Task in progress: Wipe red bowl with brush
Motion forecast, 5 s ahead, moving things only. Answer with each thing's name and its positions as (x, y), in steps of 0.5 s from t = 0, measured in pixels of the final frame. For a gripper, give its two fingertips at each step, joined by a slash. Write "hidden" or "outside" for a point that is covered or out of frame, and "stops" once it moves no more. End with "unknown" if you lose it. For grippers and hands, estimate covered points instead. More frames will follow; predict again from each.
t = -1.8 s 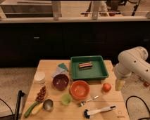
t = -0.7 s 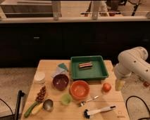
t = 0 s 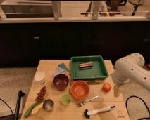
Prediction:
robot's right gripper: (116, 93)/(110, 75) (115, 99)/(108, 81) (115, 104)/(107, 86) (115, 110)/(106, 92) (114, 114)/(105, 94) (113, 117)/(104, 97) (112, 118)/(104, 99) (112, 119)/(105, 100) outside/(105, 102) outside/(105, 102) (111, 119)/(103, 101)

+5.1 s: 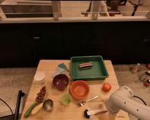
white dish brush with black bristles: (99, 111) (99, 111) (100, 113) (99, 111) (102, 110) (103, 109) stops
robot's right gripper: (111, 119)/(102, 101) (108, 116)/(102, 104) (106, 111)/(104, 108) (106, 109)/(105, 108) (109, 107)/(108, 106) (111, 106)/(110, 105) (112, 108)/(109, 101) (115, 113)/(108, 95) (113, 114)/(105, 96) (110, 112)/(104, 99) (108, 107)/(107, 104)

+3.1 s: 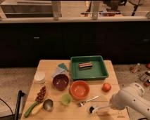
robot's right gripper: (113, 109)/(109, 100) (115, 114)/(107, 95) (112, 114)/(104, 96) (110, 111)/(105, 100) (108, 106)/(107, 104) (109, 106)/(108, 105) (109, 106)/(109, 105) (111, 106)/(110, 105) (110, 107)/(109, 105) (109, 108)/(109, 107) (108, 106)/(108, 105)

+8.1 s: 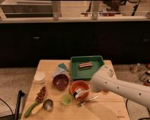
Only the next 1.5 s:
white dish brush with black bristles: (85, 92) (85, 92) (87, 88) (88, 80)
robot's right gripper: (92, 89)/(91, 88) (92, 90)/(92, 89) (94, 87)/(93, 86) (94, 78)/(94, 77)

